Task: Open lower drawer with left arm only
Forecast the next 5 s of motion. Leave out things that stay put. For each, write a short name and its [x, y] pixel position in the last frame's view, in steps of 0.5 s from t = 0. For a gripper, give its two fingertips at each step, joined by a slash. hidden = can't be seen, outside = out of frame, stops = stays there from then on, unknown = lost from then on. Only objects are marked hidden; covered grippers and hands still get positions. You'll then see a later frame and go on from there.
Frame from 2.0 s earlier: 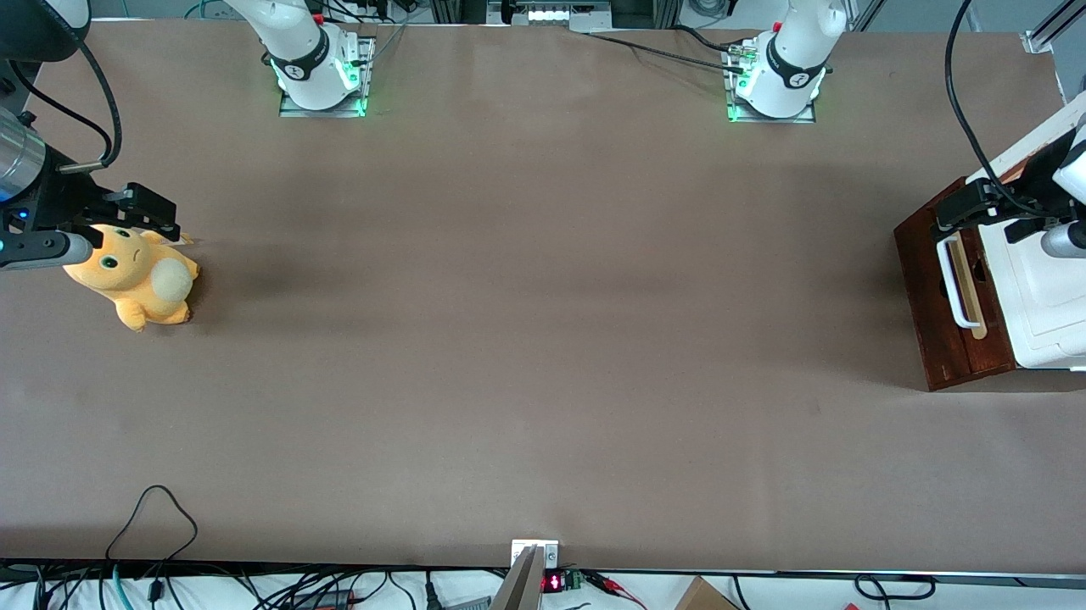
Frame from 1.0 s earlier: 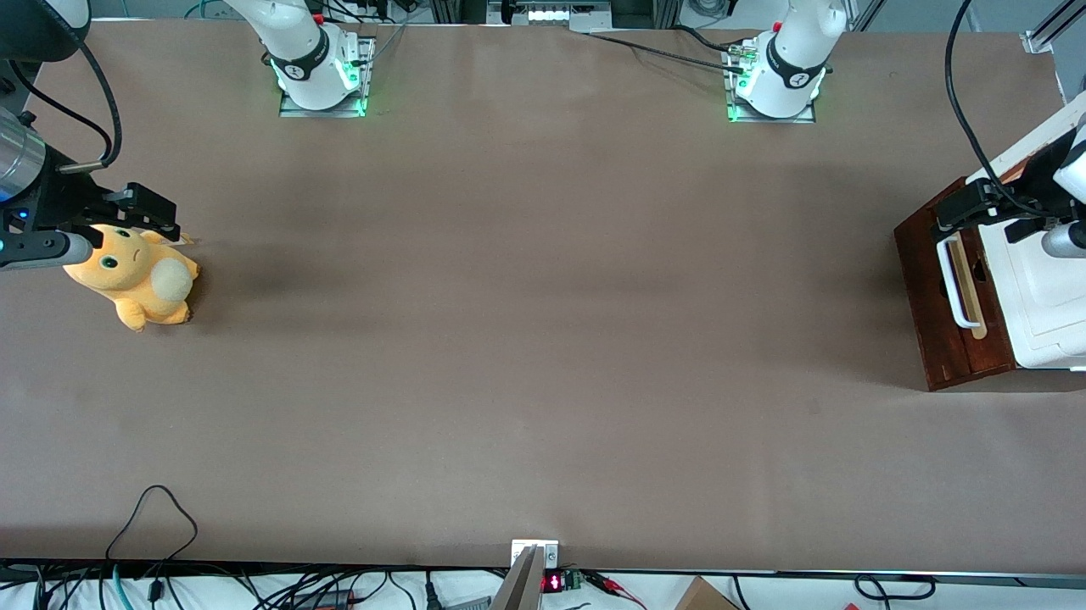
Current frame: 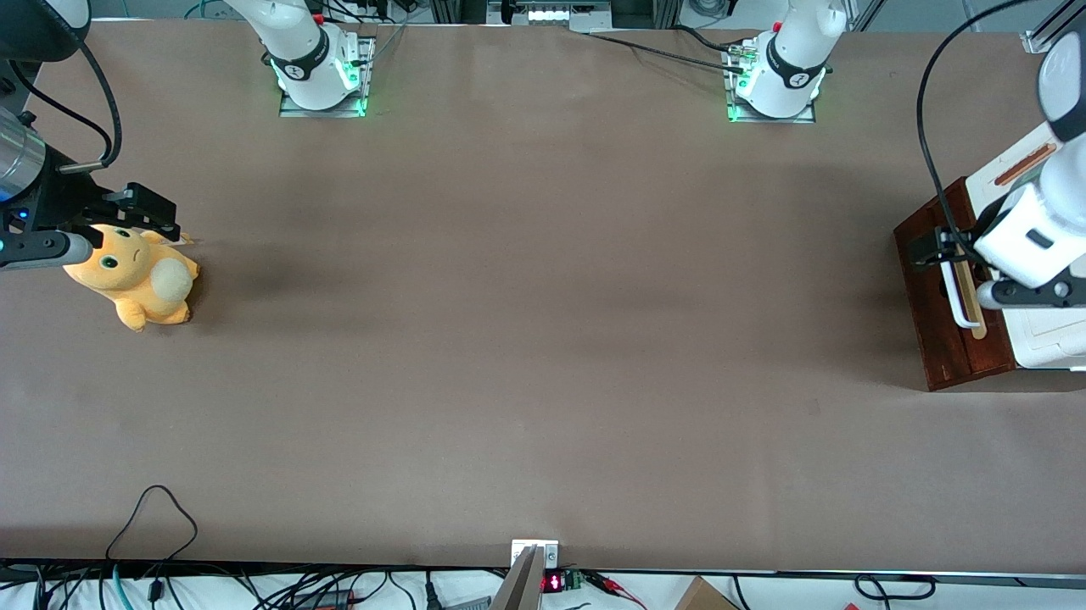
gripper: [918, 264]/[991, 262] [905, 281]/[978, 275] [900, 279]/[963, 277] [904, 274]/[957, 272] [912, 280]/[953, 271] [910, 284]/[946, 276] [916, 285]/[954, 280] [919, 295]/[957, 290] [927, 291]/[965, 286] [930, 286]/[968, 281] [937, 284]/[973, 280]

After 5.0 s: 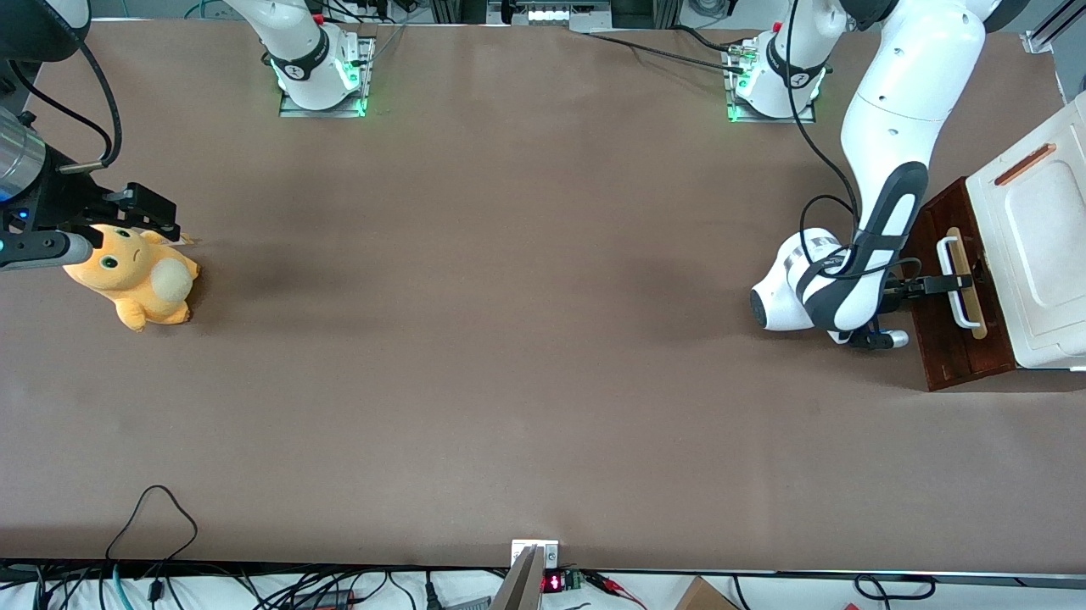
gripper: [937, 284]/[973, 280] [945, 282]/[977, 278] [949, 282]/[977, 278] [953, 281]/[975, 278] [957, 280]/[973, 278] [959, 279]/[972, 277] [960, 279]/[972, 277] [961, 279]/[971, 277] [961, 279]/[970, 278] [957, 279]/[966, 277] [949, 278]/[958, 276]

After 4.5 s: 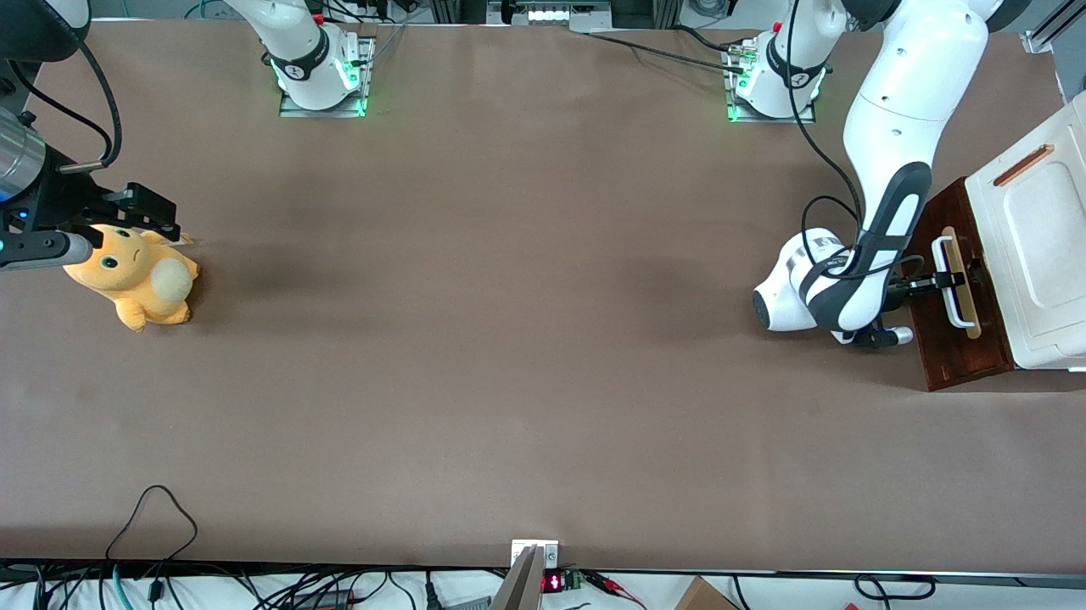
wooden drawer with white handle: [967, 280] [963, 280] [959, 280] [954, 280] [950, 280] [946, 280] stops
gripper: [957, 279]/[965, 277] [949, 278]/[958, 276] [940, 278]/[948, 277] [930, 279]/[939, 277] [920, 279]/[928, 277] [914, 279]/[922, 277] [909, 279]/[917, 277] [902, 278]/[909, 276] [899, 278]/[906, 276] [898, 277]/[905, 276] [882, 266]/[894, 263]

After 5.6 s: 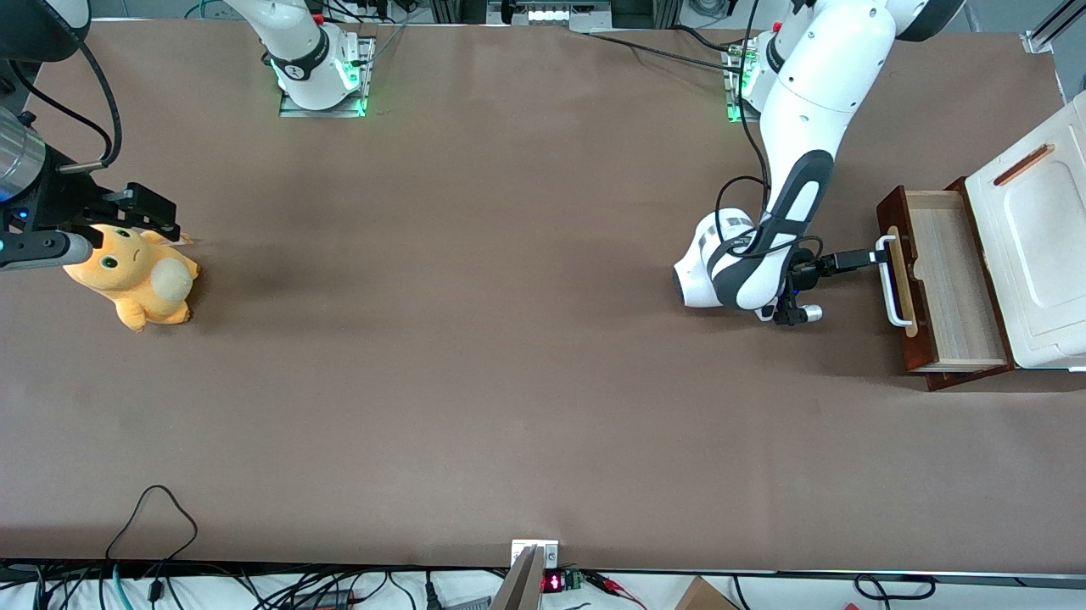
gripper: [858, 264]/[887, 256] [863, 275]/[902, 270] [876, 285]/[934, 279] [893, 289]/[962, 277] [926, 303]/[994, 290] [922, 289]/[995, 288] [938, 277]/[1010, 276] [925, 258]/[996, 258] [930, 248]/[1002, 249] [929, 239]/[1002, 240] [934, 238]/[1007, 238]

